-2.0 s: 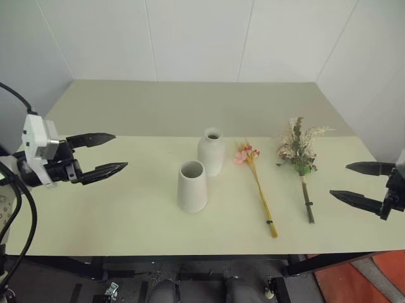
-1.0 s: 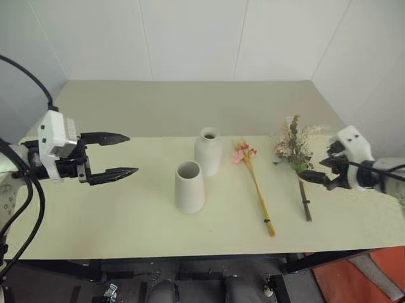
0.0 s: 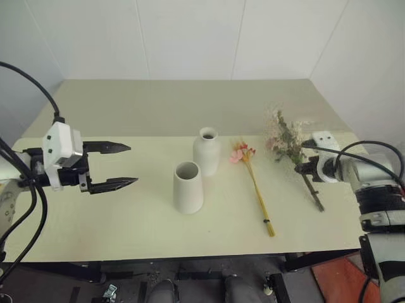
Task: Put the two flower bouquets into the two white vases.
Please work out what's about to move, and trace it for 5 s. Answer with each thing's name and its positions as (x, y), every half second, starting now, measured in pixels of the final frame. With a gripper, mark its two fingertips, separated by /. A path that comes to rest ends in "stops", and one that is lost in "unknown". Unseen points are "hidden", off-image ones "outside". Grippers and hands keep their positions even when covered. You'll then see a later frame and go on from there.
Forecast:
rose and dried foliage bouquet: (293, 152) (313, 35) (258, 27) (240, 42) (232, 48) (229, 50) (219, 58) (215, 62) (217, 75) (220, 89) (223, 103)
left gripper: (131, 148)/(139, 179) (113, 145)/(126, 170) (100, 157)/(114, 181) (96, 155)/(111, 179) (97, 156)/(112, 180) (96, 155)/(112, 179) (96, 154)/(111, 179) (96, 153)/(112, 178) (99, 153)/(114, 179) (104, 155)/(117, 181) (110, 157)/(121, 184)
right gripper: (299, 167)/(295, 169) (298, 48)/(294, 47) (249, 33)/(244, 32) (227, 60)/(222, 61) (216, 73)/(210, 74) (214, 77)/(209, 78) (206, 91)/(200, 92) (206, 96)/(196, 98) (221, 115)/(204, 121) (239, 142)/(220, 151) (256, 168)/(237, 181)

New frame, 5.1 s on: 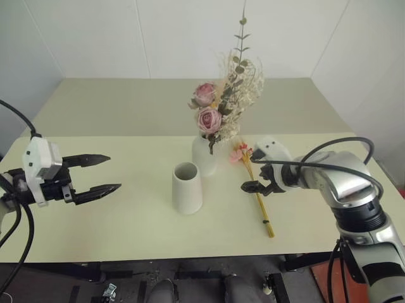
pink flower and wheat bouquet: (254, 180) (260, 172) (268, 163) (302, 116) (322, 70) (271, 69) (218, 70) (193, 74) (190, 96) (197, 127) (203, 158)
left gripper: (111, 158)/(121, 184) (112, 165)/(121, 192) (112, 166)/(122, 194) (106, 167)/(115, 196) (81, 180)/(90, 211) (75, 187)/(85, 218) (81, 184)/(90, 215) (83, 183)/(92, 214) (84, 182)/(94, 213) stops
right gripper: (259, 174)/(240, 187) (263, 170)/(249, 180) (265, 163)/(258, 168) (289, 133)/(285, 134) (303, 102)/(298, 104) (254, 99)/(249, 101) (207, 96)/(203, 98) (186, 105)/(183, 107) (188, 122)/(185, 131) (200, 140)/(196, 161) (212, 159)/(207, 190)

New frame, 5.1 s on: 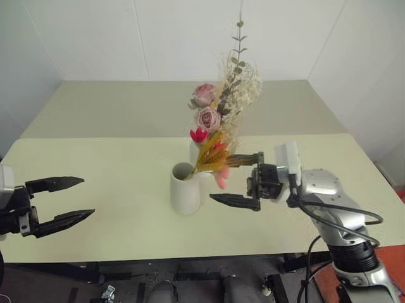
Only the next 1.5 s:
right gripper: (214, 162)/(209, 196) (268, 166)/(266, 197) (311, 162)/(306, 191) (320, 162)/(313, 192)

